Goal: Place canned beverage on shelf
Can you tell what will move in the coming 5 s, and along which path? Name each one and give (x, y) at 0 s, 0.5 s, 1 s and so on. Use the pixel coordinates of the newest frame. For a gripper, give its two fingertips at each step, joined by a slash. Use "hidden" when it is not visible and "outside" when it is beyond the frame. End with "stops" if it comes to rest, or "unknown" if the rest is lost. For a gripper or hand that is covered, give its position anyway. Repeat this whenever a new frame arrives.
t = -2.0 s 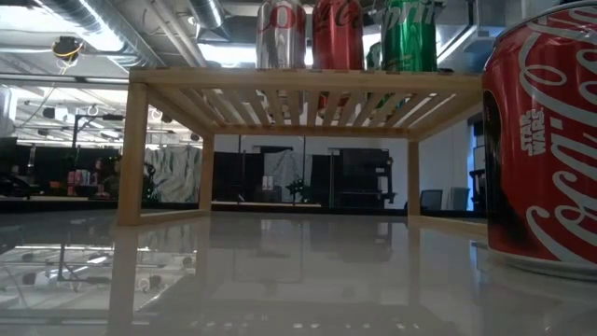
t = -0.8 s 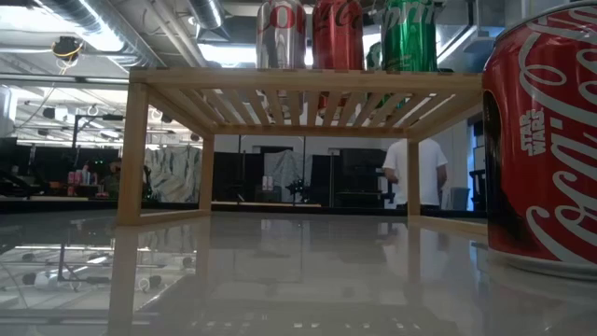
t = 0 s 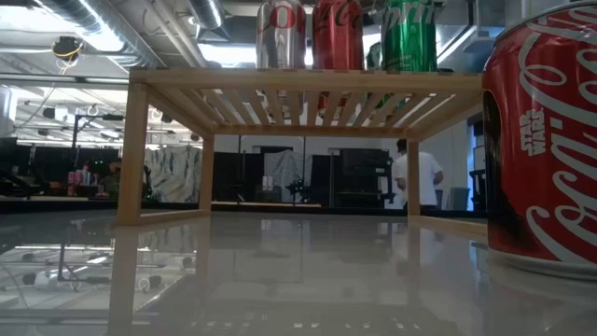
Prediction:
red Star Wars Coca-Cola can: (562, 142) (562, 142) (562, 142) (562, 141) (560, 141) (537, 145) (522, 148) (503, 109) (455, 70) (424, 14) hidden
right gripper: outside outside outside outside outside (526, 69)/(522, 93) (507, 71)/(513, 95) (511, 30)/(508, 61) outside outside outside

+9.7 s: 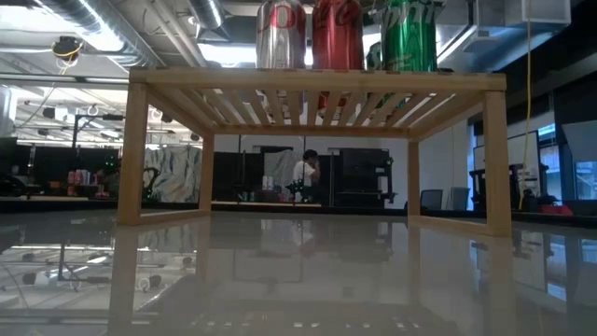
red Star Wars Coca-Cola can: hidden hidden hidden (227, 50) (230, 63) (233, 71) stops
left gripper: outside outside outside (237, 49)/(232, 60) (241, 62)/(236, 71) (240, 70)/(236, 79) (236, 72)/(233, 82) (236, 72)/(233, 82) (239, 69)/(230, 81) (225, 63)/(214, 77) (206, 49)/(191, 71)

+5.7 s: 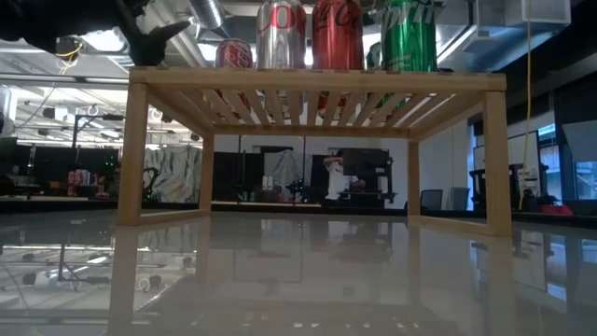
left gripper: (190, 23)/(164, 56) (176, 4)/(152, 43) outside outside outside outside outside outside outside outside outside
right gripper: outside outside outside outside outside outside (485, 2)/(516, 49) (491, 16)/(499, 68) (466, 60)/(479, 86) (477, 64)/(483, 86) (483, 66)/(485, 86)

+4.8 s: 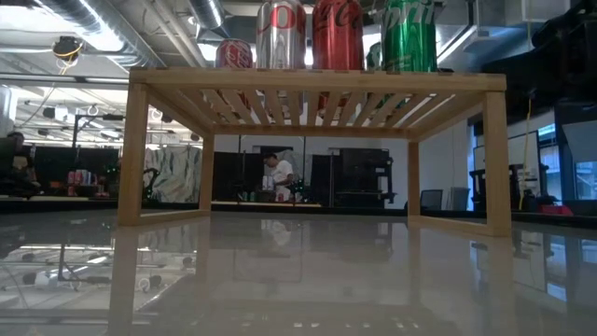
left gripper: outside outside outside outside (36, 49)/(38, 58) (44, 46)/(46, 56) (49, 44)/(51, 54) (47, 44)/(49, 56) (42, 47)/(44, 59) (41, 48)/(43, 60) (61, 33)/(63, 43)

